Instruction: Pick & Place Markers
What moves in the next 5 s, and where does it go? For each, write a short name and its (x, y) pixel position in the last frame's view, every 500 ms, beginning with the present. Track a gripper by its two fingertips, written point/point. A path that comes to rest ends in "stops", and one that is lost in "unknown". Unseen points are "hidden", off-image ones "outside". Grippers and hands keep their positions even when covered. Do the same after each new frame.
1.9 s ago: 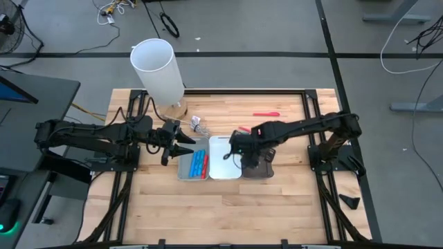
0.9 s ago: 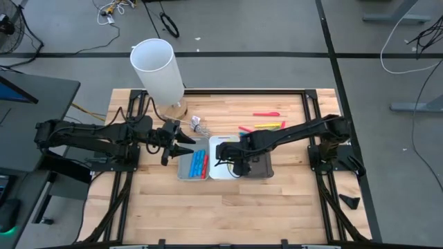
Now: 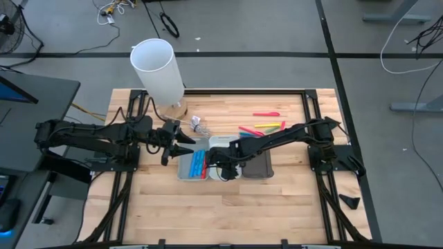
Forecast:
robot's right gripper: (218, 162)/(218, 162) (222, 161)/(216, 160) (220, 152)/(215, 149) (233, 137)/(232, 130) (252, 139)/(252, 133) (254, 124)/(255, 118) (259, 103)/(259, 97) (265, 95)/(265, 90) (267, 108)/(266, 102) (265, 115)/(265, 110) (265, 118)/(265, 113)

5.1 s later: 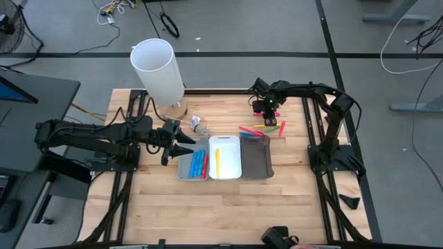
pink marker: (267, 114) (267, 115) (269, 112) (276, 105) (279, 100) (275, 103) (268, 110) (261, 116) (249, 129) (237, 146) (230, 152)
robot's right gripper: (265, 118)/(265, 113) (265, 117)/(264, 116) (267, 113)/(267, 113) (274, 107)/(274, 107) (278, 102)/(278, 101) (274, 104)/(274, 103) (266, 112)/(266, 111) (262, 114)/(262, 113) (251, 131)/(250, 130) (240, 146)/(239, 146) (232, 152)/(231, 152)

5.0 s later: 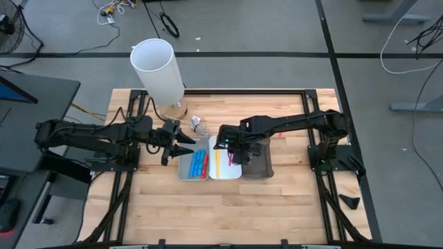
pink marker: (230, 152) (226, 152) (222, 153) (224, 154) (223, 155) (222, 157) stops
robot's right gripper: (232, 152)/(231, 152) (227, 152)/(227, 152) (223, 153)/(222, 153) (226, 153)/(226, 153) (224, 157)/(223, 157) (223, 157)/(221, 157) (225, 156)/(220, 155) (223, 147)/(220, 142) (244, 125)/(244, 120) (263, 112)/(263, 107) (264, 116)/(264, 112)

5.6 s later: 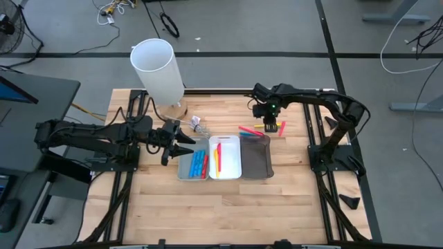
yellow marker: (267, 125) (267, 125) (267, 125) (267, 125) (267, 125) (265, 118) (263, 115) (260, 126) (254, 143) (238, 151) (227, 153)
robot's right gripper: (266, 123)/(265, 119) (266, 127)/(266, 123) (266, 128)/(266, 125) (267, 128)/(266, 125) (266, 126)/(266, 126) (263, 118)/(263, 118) (263, 118)/(263, 117) (261, 124)/(260, 123) (253, 145)/(252, 144) (241, 156)/(240, 155) (223, 151)/(223, 150)

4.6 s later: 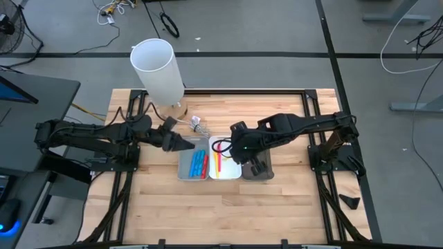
yellow marker: (234, 153) (226, 153) (219, 153) (218, 153) (217, 153) (216, 153) (214, 152) hidden hidden hidden hidden
robot's left gripper: (195, 146)/(194, 147) (195, 149)/(195, 143) (211, 157)/(212, 151) (216, 164)/(219, 158) (216, 165)/(217, 163) (217, 163)/(218, 162) (209, 161)/(210, 161) (201, 164)/(203, 164) (221, 163)/(223, 163) (221, 165)/(222, 165) (224, 166)/(226, 165)
robot's right gripper: (237, 154)/(236, 153) (222, 151)/(221, 151) (220, 152)/(220, 151) (222, 153)/(221, 152) (222, 157)/(222, 156) (230, 159)/(227, 154) (247, 155)/(244, 148) (253, 153)/(250, 147) (259, 150)/(256, 144) stops

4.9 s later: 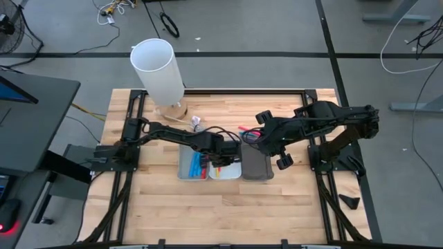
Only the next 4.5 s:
robot's left gripper: (224, 166)/(225, 166) (220, 165)/(227, 164) (222, 159)/(231, 163) (223, 153)/(224, 163) (214, 144)/(213, 155) (195, 136)/(193, 147) (181, 130)/(179, 141) (182, 130)/(181, 141) (185, 131)/(184, 141) (186, 131)/(185, 141)
robot's right gripper: (258, 149)/(255, 143) (259, 149)/(256, 143) (258, 149)/(255, 143) (256, 145)/(255, 139) (246, 141)/(247, 136) (243, 139)/(245, 133) (242, 127)/(245, 118) (246, 112)/(249, 104) (245, 115)/(249, 107) (244, 123)/(248, 116)

